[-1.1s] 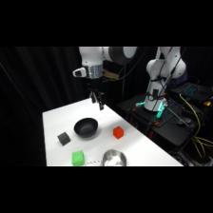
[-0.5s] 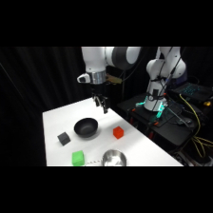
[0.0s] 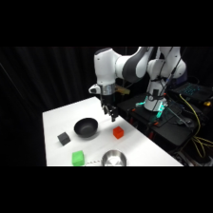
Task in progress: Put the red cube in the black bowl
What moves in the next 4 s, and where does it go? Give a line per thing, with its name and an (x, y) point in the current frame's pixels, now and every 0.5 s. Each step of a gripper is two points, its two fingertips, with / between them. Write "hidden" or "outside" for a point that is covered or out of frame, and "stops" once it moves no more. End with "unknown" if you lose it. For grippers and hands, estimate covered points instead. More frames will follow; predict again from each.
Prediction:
red cube: (118, 132) (118, 132) (118, 132) (118, 132) (113, 128) (105, 119) (97, 110) (87, 107) (85, 117)
robot gripper: (106, 114)/(113, 121) (110, 121)/(118, 129) (113, 126)/(120, 134) (115, 130)/(121, 136) (112, 127)/(116, 132) (104, 118)/(108, 123) (96, 109)/(100, 114) (86, 106)/(89, 112) (84, 116)/(86, 121)

